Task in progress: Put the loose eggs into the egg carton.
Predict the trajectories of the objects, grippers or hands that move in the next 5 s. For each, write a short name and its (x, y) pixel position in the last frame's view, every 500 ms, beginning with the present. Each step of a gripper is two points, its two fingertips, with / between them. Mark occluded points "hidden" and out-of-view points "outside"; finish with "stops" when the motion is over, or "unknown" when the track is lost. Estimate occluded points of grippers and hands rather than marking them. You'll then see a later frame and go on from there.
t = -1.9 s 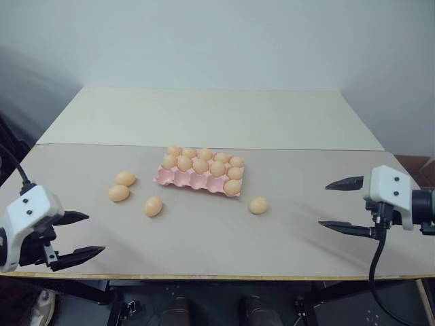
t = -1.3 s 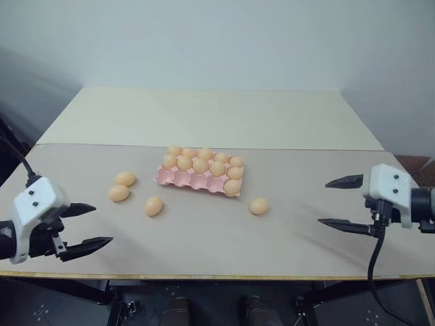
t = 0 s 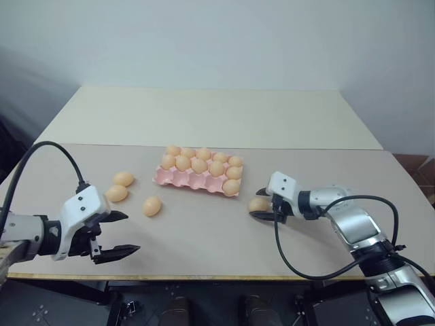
brown egg: (258, 206) (251, 196) (219, 171) (209, 176) (206, 180) (207, 182) stops
brown egg: (152, 206) (151, 207) (147, 207) (144, 208) (144, 208) (145, 207) (148, 206) (147, 205) (162, 189) (187, 176) (192, 177)
left gripper: (128, 217)/(141, 247) (125, 221)/(138, 250) (120, 224)/(134, 255) (118, 226)/(133, 256) (105, 227)/(122, 254) (111, 209)/(134, 226) (141, 193)/(160, 208) (143, 196)/(159, 207) (159, 183)/(174, 193) (182, 169)/(197, 181) (187, 161)/(202, 177)
right gripper: (256, 194)/(249, 213) (247, 189)/(242, 204) (215, 162)/(210, 180) (207, 165)/(202, 186) (211, 168)/(205, 197) (226, 179)/(218, 210) (235, 183)/(225, 215) (236, 185)/(225, 217) (237, 184)/(224, 215) (240, 183)/(226, 213) (242, 183)/(228, 213)

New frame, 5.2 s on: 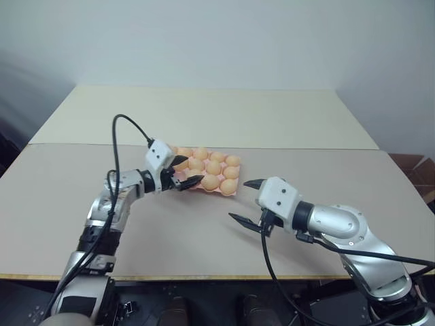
brown egg: hidden (108, 196) (113, 193) (114, 192) (114, 192) (117, 192) (123, 195) (150, 182) (172, 172) (174, 176) (173, 177)
left gripper: (188, 158)/(204, 176) (118, 179)/(138, 202) (76, 187)/(105, 208) (88, 185)/(115, 201) (103, 184)/(129, 193) (116, 184)/(138, 190) (125, 186)/(144, 194) (156, 173)/(169, 183) (173, 158)/(188, 170) (152, 162)/(173, 177) (107, 180)/(134, 194)
right gripper: (243, 183)/(228, 213) (241, 186)/(227, 217) (237, 192)/(228, 225) (238, 191)/(230, 224) (239, 191)/(229, 223) (239, 191)/(229, 223) (240, 190)/(230, 222) (242, 189)/(231, 220) (247, 184)/(232, 215) (248, 183)/(233, 212) (242, 184)/(229, 214)

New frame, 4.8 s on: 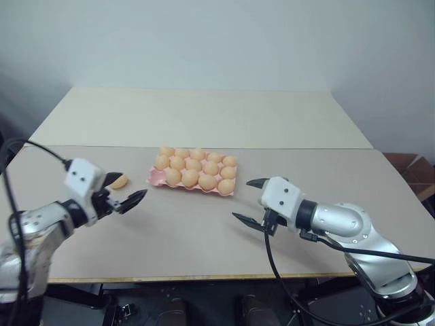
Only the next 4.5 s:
brown egg: (118, 181) (119, 180) (122, 179) (122, 179) (122, 179) (128, 177) (150, 165) (159, 172) stops
left gripper: (123, 174)/(148, 190) (83, 190)/(114, 200) (75, 183)/(107, 192) (96, 161)/(124, 167) (114, 168)/(139, 173) (126, 170)/(145, 175) (150, 157)/(166, 164) (158, 156)/(177, 166) (136, 171)/(156, 187) (120, 191)/(139, 209)
right gripper: (246, 183)/(232, 213) (237, 185)/(226, 217) (236, 183)/(225, 214) (236, 178)/(223, 210) (239, 178)/(225, 210) (242, 179)/(228, 210) (243, 178)/(228, 209) (244, 181)/(229, 211) (258, 179)/(243, 207) (273, 177)/(258, 204)

